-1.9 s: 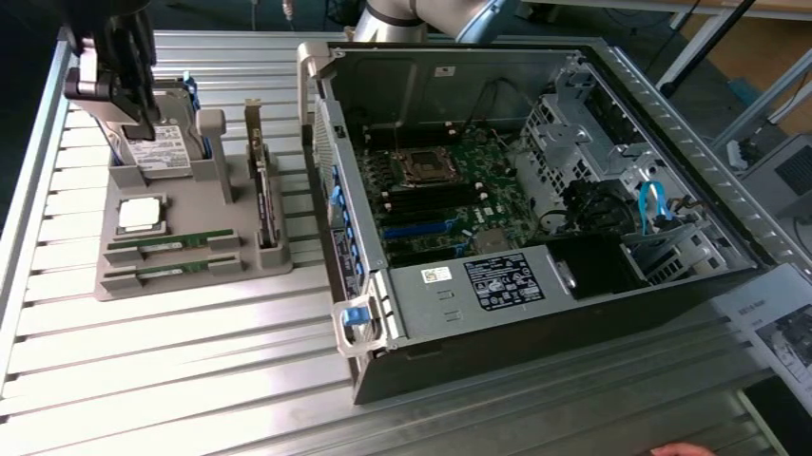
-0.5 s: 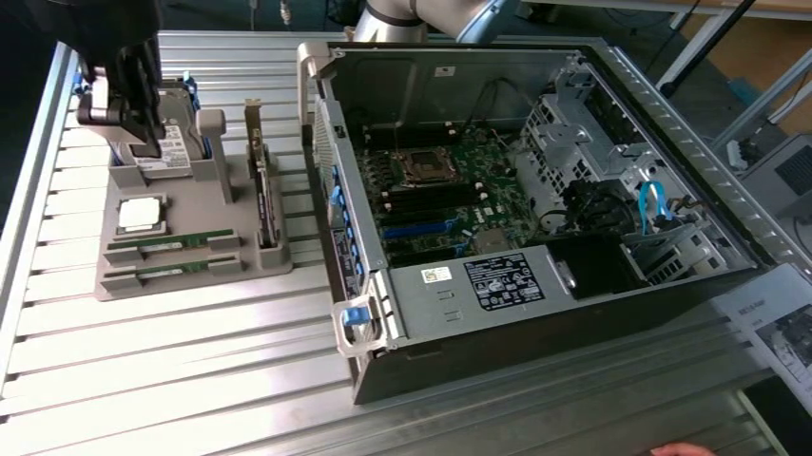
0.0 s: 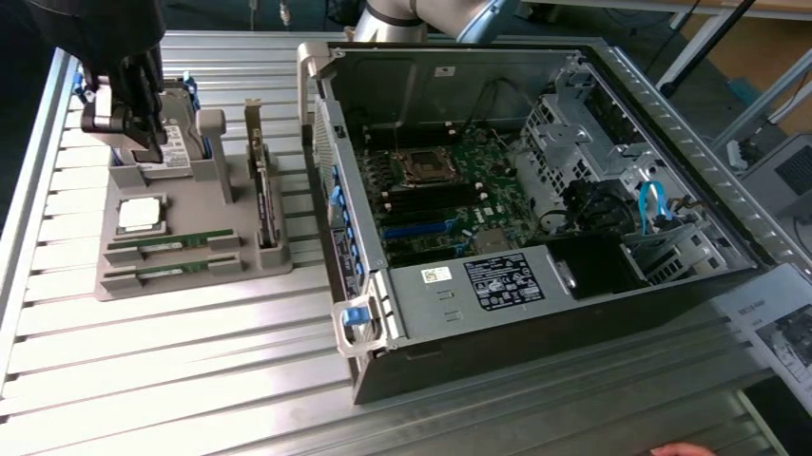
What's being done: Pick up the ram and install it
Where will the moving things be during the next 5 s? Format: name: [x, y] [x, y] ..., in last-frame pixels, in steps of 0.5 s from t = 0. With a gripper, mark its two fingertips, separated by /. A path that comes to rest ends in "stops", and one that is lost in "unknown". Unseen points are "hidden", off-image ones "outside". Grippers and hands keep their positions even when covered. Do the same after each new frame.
gripper: [150, 170]/[141, 182] [152, 175]/[143, 187] [154, 180]/[144, 192] [155, 184]/[146, 197] [157, 189]/[148, 201] [159, 193]/[150, 206] [160, 198]/[151, 210] [162, 202]/[153, 214] [163, 206]/[155, 219] [165, 210]/[156, 223] [166, 214]/[157, 227]

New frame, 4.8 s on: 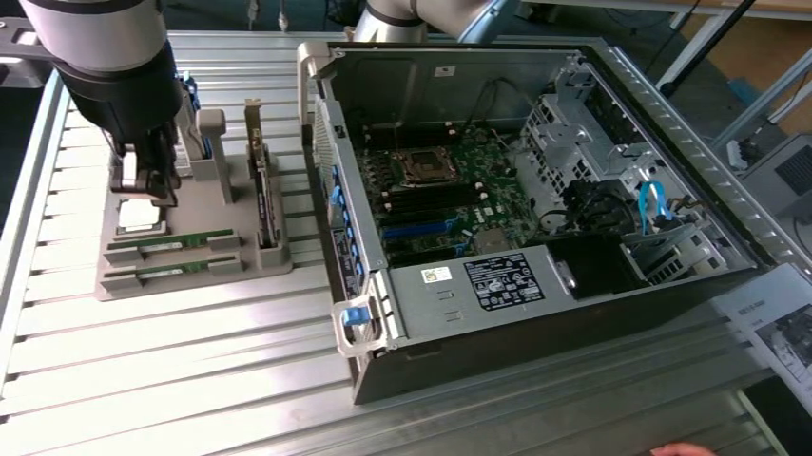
gripper: [165, 212]/[157, 225] [167, 216]/[158, 229] [168, 220]/[160, 232] [168, 221]/[160, 234] [168, 223]/[159, 236] [165, 228]/[156, 241] [162, 233]/[154, 246] [160, 237]/[151, 251] stops

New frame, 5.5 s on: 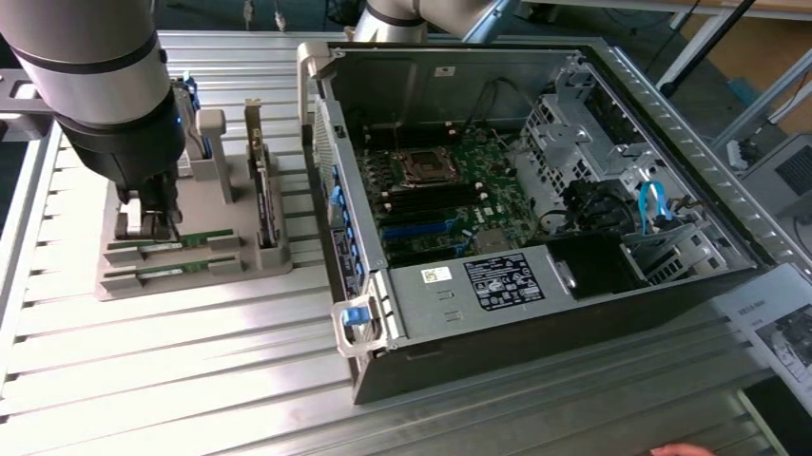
gripper: [157, 243]/[148, 257] [157, 243]/[148, 257] [158, 245]/[150, 259] [160, 248]/[152, 262] [161, 251]/[153, 265] [163, 254]/[155, 268] [164, 257]/[157, 271] [166, 260]/[158, 274] [167, 263]/[159, 277] stops

